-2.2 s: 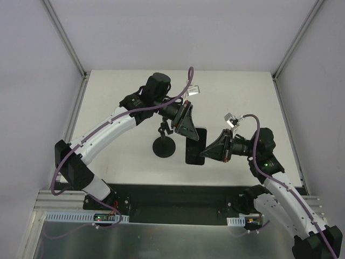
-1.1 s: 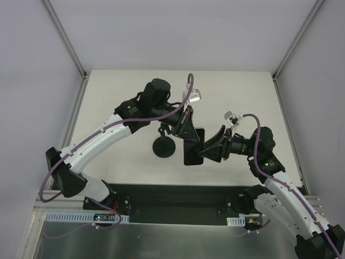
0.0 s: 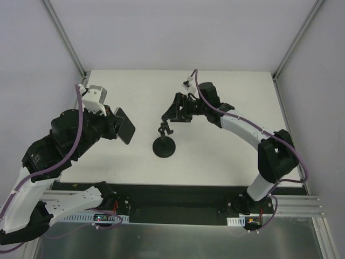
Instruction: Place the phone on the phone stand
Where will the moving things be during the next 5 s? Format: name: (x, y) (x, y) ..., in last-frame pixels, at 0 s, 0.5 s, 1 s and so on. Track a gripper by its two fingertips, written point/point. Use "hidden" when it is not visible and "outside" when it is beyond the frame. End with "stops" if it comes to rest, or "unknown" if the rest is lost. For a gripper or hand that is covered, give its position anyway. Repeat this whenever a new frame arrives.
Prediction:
black phone: (124, 126) (125, 130) (129, 135) (137, 139) (145, 141) (151, 140) (155, 138) (154, 136) (163, 137) (179, 138) (186, 132)
black phone stand with round base: (164, 140) (167, 141) (177, 145) stops
robot's left gripper: (122, 117)/(124, 117) (122, 121)/(123, 122) (126, 126)/(128, 126) (135, 132)/(136, 132) (142, 132)/(143, 133) (149, 129)/(150, 129) (155, 129)/(156, 129) (151, 125)/(153, 126) (161, 126)/(162, 126) (184, 130)/(184, 131) (189, 126)/(190, 127)
robot's right gripper: (162, 118)/(170, 120) (160, 119)/(163, 122) (185, 126)/(186, 130) (187, 121)/(191, 134) (187, 134)/(205, 133) (191, 140)/(200, 132) (191, 136)/(197, 130) (187, 131)/(190, 128) (187, 129)/(188, 128) stops

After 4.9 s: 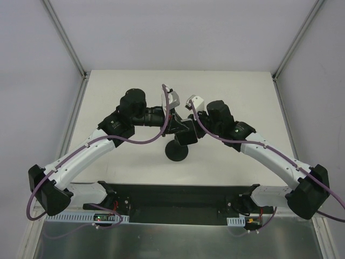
black phone: (185, 132) (188, 133) (187, 135) (185, 134) (181, 134) (177, 132) (174, 127) (175, 123) (174, 123) (167, 122) (156, 117)
black phone stand with round base: (178, 145) (177, 146) (175, 148) (174, 148) (175, 147) (178, 144) (177, 141) (177, 138) (177, 138) (172, 138) (161, 134)
robot's left gripper: (189, 126)/(190, 127) (192, 128)/(192, 129) (192, 130)/(192, 132) (191, 130)/(190, 131) (182, 127)/(182, 128) (176, 124)/(177, 125) (177, 124)/(178, 125) (172, 115)/(174, 115) (172, 116)/(173, 116) (173, 118)/(174, 118) (143, 109)/(144, 110)
robot's right gripper: (186, 128)/(187, 128) (185, 130)/(185, 129) (183, 130)/(184, 129) (182, 130)/(183, 130) (184, 129)/(185, 128) (185, 130)/(186, 129) (188, 131)/(188, 131) (179, 140)/(179, 140) (208, 137)/(219, 137) (210, 144)/(219, 143) (207, 146)/(216, 145)

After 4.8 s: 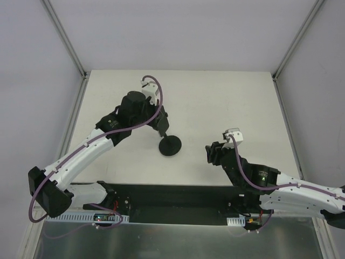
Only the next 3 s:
black phone: (162, 120) (145, 110) (162, 105) (170, 130) (173, 152) (173, 156) (173, 157)
black phone stand with round base: (168, 138) (147, 126) (164, 122) (171, 146) (174, 167) stops
robot's left gripper: (160, 113)/(161, 114) (146, 101)/(147, 102) (166, 98)/(167, 99) (177, 118)/(178, 119) (176, 149)/(176, 150) (177, 150)/(177, 152) (177, 149)/(177, 156)
robot's right gripper: (207, 146)/(216, 144) (205, 147)/(215, 145) (204, 149)/(213, 146) (200, 150)/(210, 147) (205, 151)/(215, 148) stops

